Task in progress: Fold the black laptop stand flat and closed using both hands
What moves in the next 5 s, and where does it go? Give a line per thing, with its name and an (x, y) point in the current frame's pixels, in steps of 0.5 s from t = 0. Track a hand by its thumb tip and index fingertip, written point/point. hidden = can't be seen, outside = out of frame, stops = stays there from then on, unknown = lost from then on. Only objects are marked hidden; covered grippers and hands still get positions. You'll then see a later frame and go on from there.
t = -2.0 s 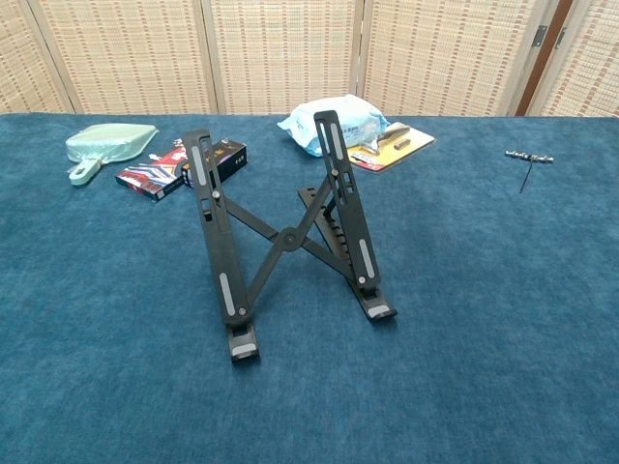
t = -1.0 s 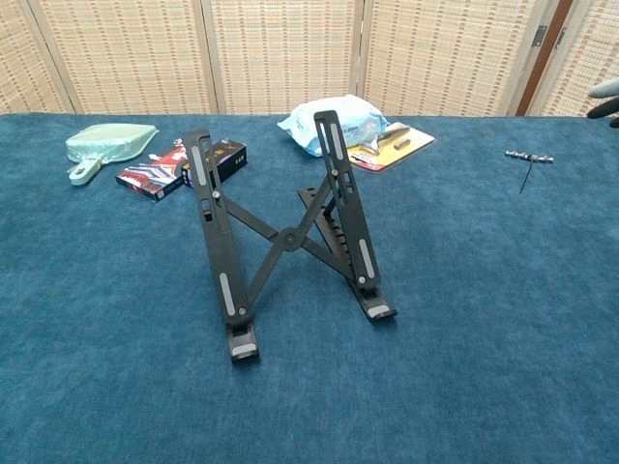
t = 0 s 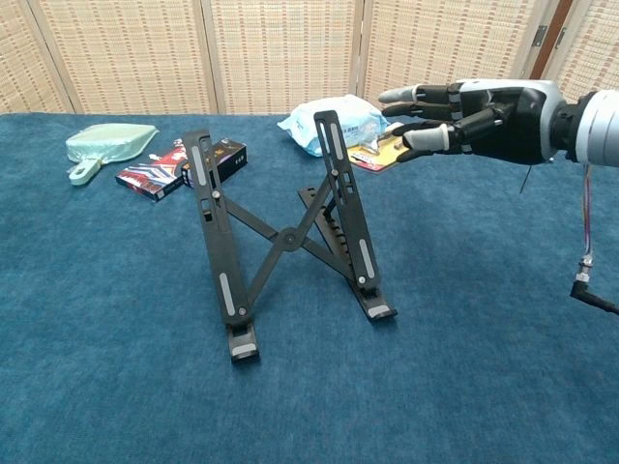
black folding laptop stand: (284, 237) (284, 237) (284, 238) (284, 240) (289, 248) (290, 251) (293, 255) (295, 257) stops
left robot hand: outside outside outside outside outside outside outside outside (0, 271)/(2, 157) (19, 300)/(66, 190) (62, 344)/(151, 242)
right robot hand: (403, 138)/(378, 98) (357, 134)/(339, 99) (336, 132)/(318, 99) (351, 118)/(325, 86) (406, 138)/(361, 96) (403, 159)/(356, 113) (397, 186)/(351, 137) (398, 203)/(350, 158) (409, 187)/(359, 143) (438, 132)/(385, 92) (470, 82)/(415, 48)

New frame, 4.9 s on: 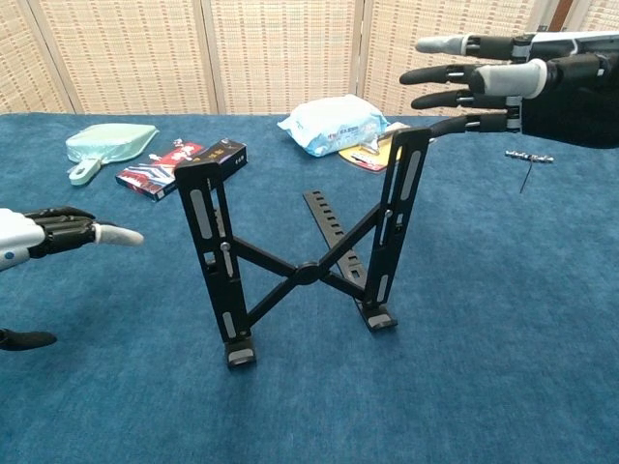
black folding laptop stand: (298, 260) (298, 260) (298, 260) (298, 265) (298, 265) (298, 265) (298, 265) (298, 265) (289, 258) (285, 275) (285, 275)
left robot hand: (56, 338)/(143, 239) (88, 366)/(180, 257) (137, 387)/(225, 272) (137, 380)/(228, 268) (54, 276)/(124, 160) (10, 257)/(75, 136) (16, 266)/(86, 146) (9, 268)/(78, 147) (8, 245)/(75, 131) (54, 240)/(121, 143) (112, 245)/(169, 163)
right robot hand: (470, 79)/(415, 44) (472, 95)/(418, 60) (491, 100)/(435, 64) (482, 122)/(431, 76) (433, 167)/(399, 106) (410, 173)/(367, 116) (439, 176)/(396, 120) (414, 181)/(370, 123) (385, 165)/(357, 99) (407, 173)/(358, 74) (437, 231)/(355, 125)

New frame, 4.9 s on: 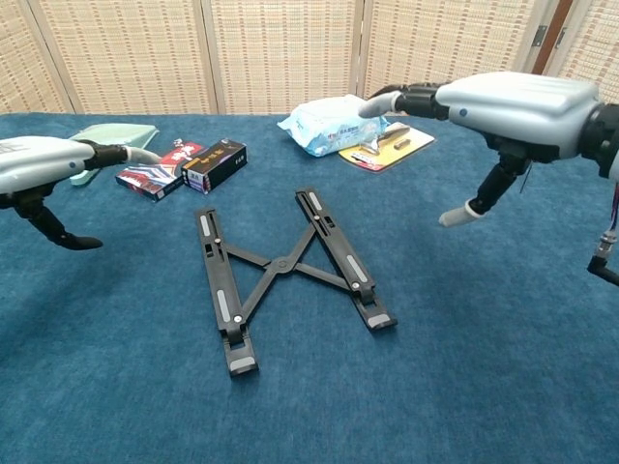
black folding laptop stand: (285, 275) (285, 275) (285, 275) (285, 275) (285, 275) (282, 275) (277, 272) (272, 268) (266, 265) (260, 264) (255, 266)
left robot hand: (103, 244)/(161, 160) (152, 252)/(201, 172) (175, 260)/(219, 183) (185, 265)/(226, 189) (191, 268)/(229, 192) (199, 270)/(235, 195) (209, 273)/(242, 198) (215, 277)/(249, 202) (219, 286)/(258, 210) (221, 291)/(264, 214) (187, 271)/(229, 193)
right robot hand: (440, 222)/(359, 113) (423, 268)/(339, 173) (415, 276)/(336, 188) (401, 281)/(325, 196) (384, 286)/(310, 200) (371, 289)/(298, 203) (359, 290)/(285, 201) (343, 287)/(272, 197) (329, 280)/(258, 187) (317, 277)/(245, 181) (328, 270)/(247, 176)

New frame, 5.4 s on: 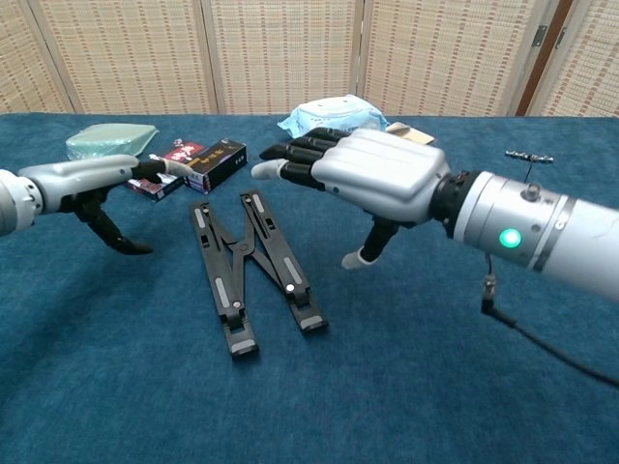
black folding laptop stand: (252, 268) (252, 268) (252, 268) (244, 268) (234, 269) (230, 270) (227, 271) (227, 271) (234, 269) stops
left robot hand: (153, 250)/(192, 172) (100, 231)/(132, 151) (77, 228)/(108, 146) (70, 228)/(101, 145) (68, 228)/(99, 145) (69, 230)/(100, 147) (72, 233)/(103, 150) (74, 236)/(106, 153) (78, 238)/(111, 155) (73, 228)/(106, 142) (61, 211)/(93, 119)
right robot hand: (342, 263)/(251, 172) (363, 262)/(248, 219) (332, 278)/(217, 256) (301, 288)/(188, 271) (290, 290)/(179, 276) (281, 289)/(177, 278) (268, 286)/(170, 275) (258, 285)/(170, 273) (262, 280)/(174, 266) (307, 242)/(221, 211) (377, 183)/(297, 125)

